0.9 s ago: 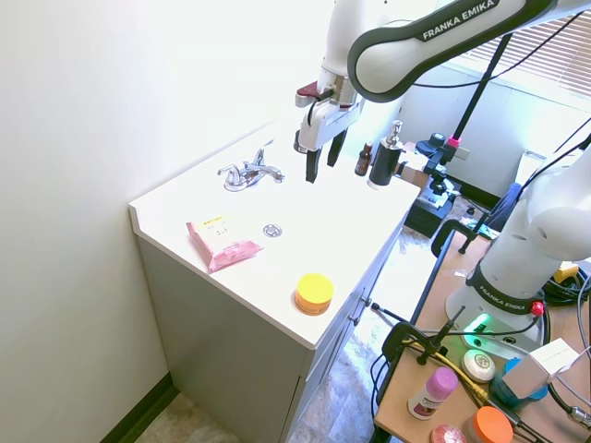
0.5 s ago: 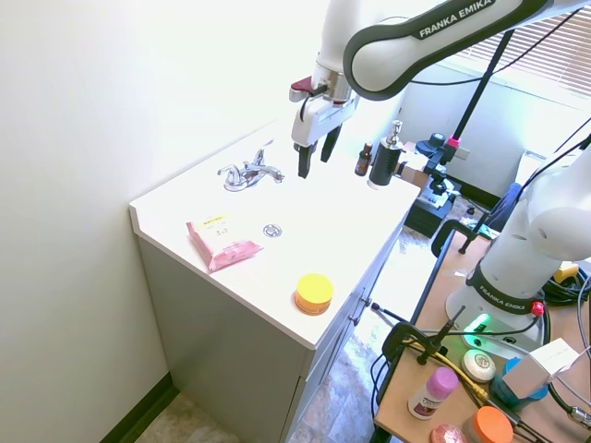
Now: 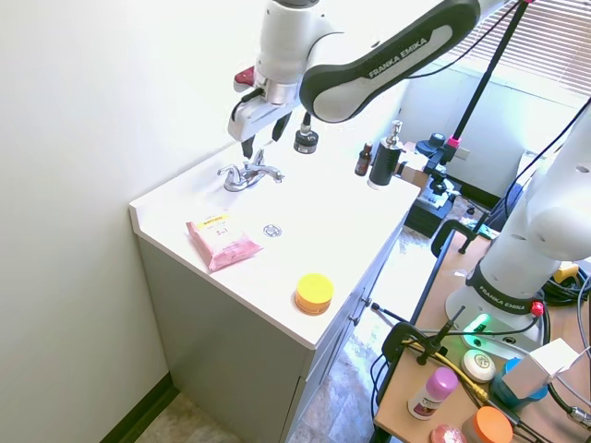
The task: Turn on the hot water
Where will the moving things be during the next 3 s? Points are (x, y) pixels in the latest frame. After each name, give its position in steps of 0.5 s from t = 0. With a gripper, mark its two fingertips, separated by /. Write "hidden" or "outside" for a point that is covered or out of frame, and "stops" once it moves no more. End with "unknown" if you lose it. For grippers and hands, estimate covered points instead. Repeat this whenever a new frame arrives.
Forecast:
robot gripper: (248, 158)/(275, 140) (221, 157)/(248, 138) (219, 162)/(246, 143) (220, 168)/(245, 148) (223, 174)/(247, 153) (238, 176)/(261, 155) (253, 178)/(275, 156)

